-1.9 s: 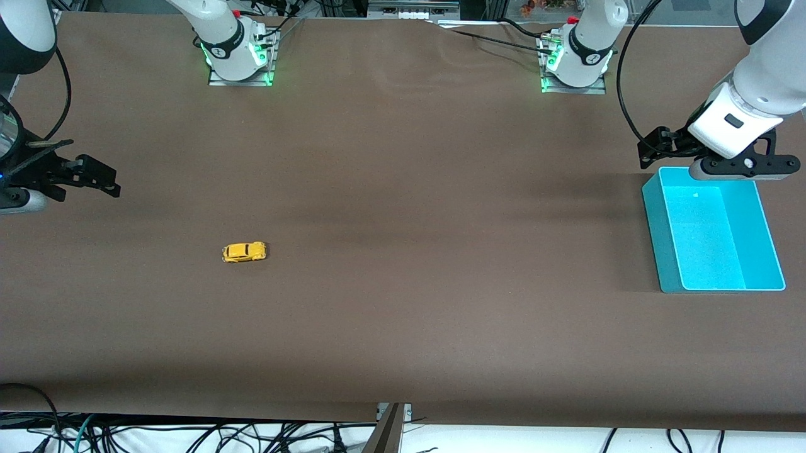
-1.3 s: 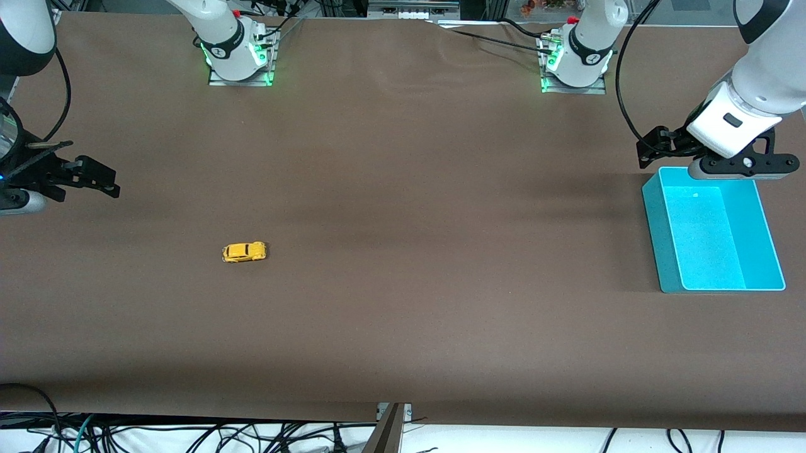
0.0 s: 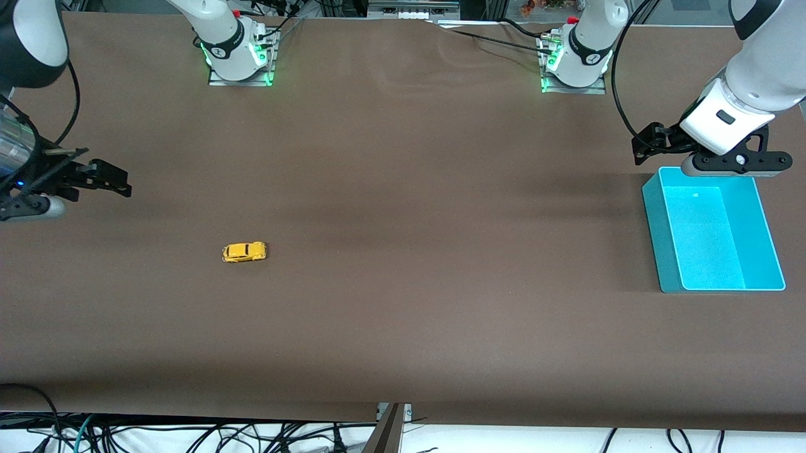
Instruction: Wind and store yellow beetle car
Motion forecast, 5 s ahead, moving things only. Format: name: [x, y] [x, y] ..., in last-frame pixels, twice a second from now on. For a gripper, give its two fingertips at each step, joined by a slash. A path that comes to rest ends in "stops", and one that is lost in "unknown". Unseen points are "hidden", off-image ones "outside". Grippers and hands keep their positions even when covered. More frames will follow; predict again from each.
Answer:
yellow toy beetle car: [244, 252] [244, 252] [244, 252] [244, 252] [244, 252] [244, 252] [244, 252] [242, 252] [225, 252] [203, 253] [225, 250]
robot's right gripper: [80, 196]/[127, 192] [101, 205]/[146, 193] [150, 241]/[179, 209] [198, 257]/[212, 223] [232, 266]/[237, 233] [237, 265]/[240, 233] [237, 261]/[238, 240] [237, 258]/[238, 244] [221, 259]/[222, 245] [192, 259]/[193, 245] [178, 258]/[179, 242]

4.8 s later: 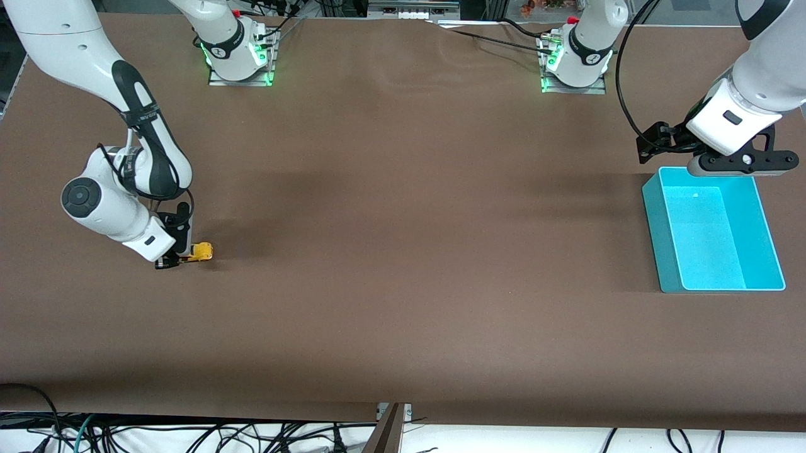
yellow toy beetle car: [191, 253] [260, 247] [328, 242] [488, 233] [571, 227] [623, 223] stops
robot's left gripper: [643, 158]/[693, 157] [643, 158]/[693, 157] [643, 156]/[693, 155] [639, 153]/[687, 152] [633, 153]/[681, 153] [625, 155]/[672, 158] [630, 154]/[672, 172] [631, 154]/[658, 184] [617, 172]/[631, 205] [629, 194]/[638, 227] [625, 197]/[632, 229]
robot's right gripper: [183, 259]/[184, 245] [180, 263]/[181, 236] [180, 277]/[182, 243] [165, 282]/[177, 244] [144, 270]/[168, 233] [119, 260]/[157, 231] [113, 234]/[155, 214] [62, 226]/[116, 209] [48, 202]/[104, 195] [58, 190]/[112, 184] [56, 189]/[109, 184]

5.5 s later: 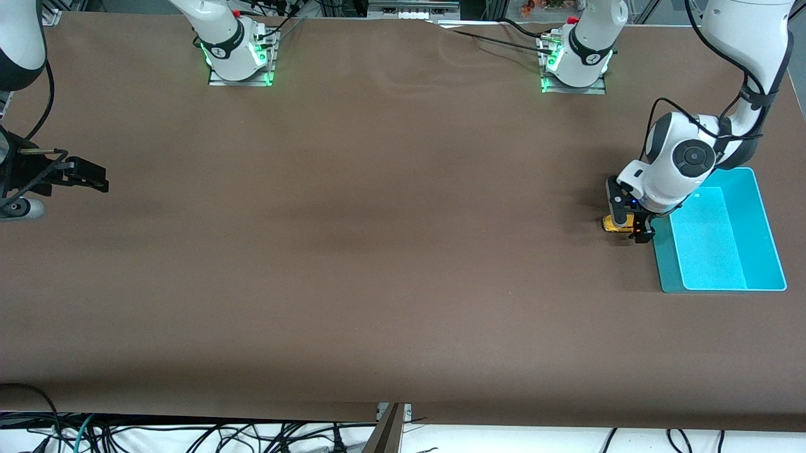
yellow toy beetle car: [623, 223] [623, 223] [610, 220] [615, 207] [647, 206] [693, 214] [704, 220] [696, 226] stops
robot's left gripper: [627, 206]/[633, 236] [624, 209]/[629, 235] [618, 216]/[620, 230] [607, 195]/[609, 212] [675, 187]/[679, 205] [721, 198]/[724, 214] [699, 216]/[702, 232] [709, 210]/[715, 241] [727, 184]/[734, 224] [669, 172]/[691, 210] [622, 163]/[657, 193]

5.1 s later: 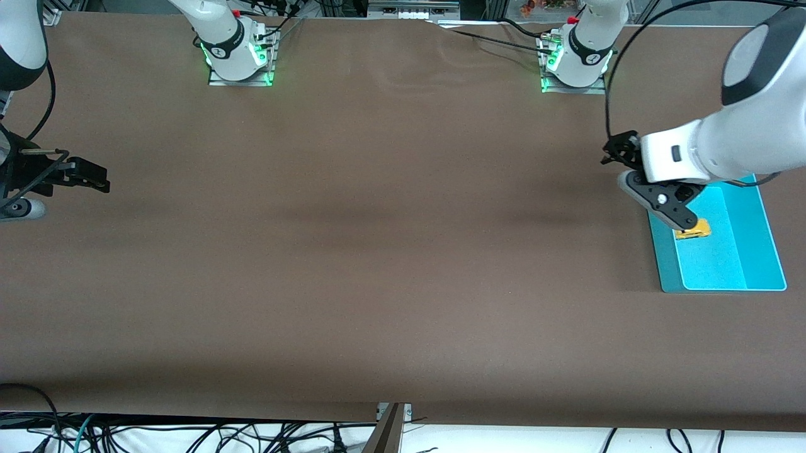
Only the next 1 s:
robot's left gripper: [606, 159]/[643, 187] [635, 174]/[684, 185] [646, 181]/[693, 182]

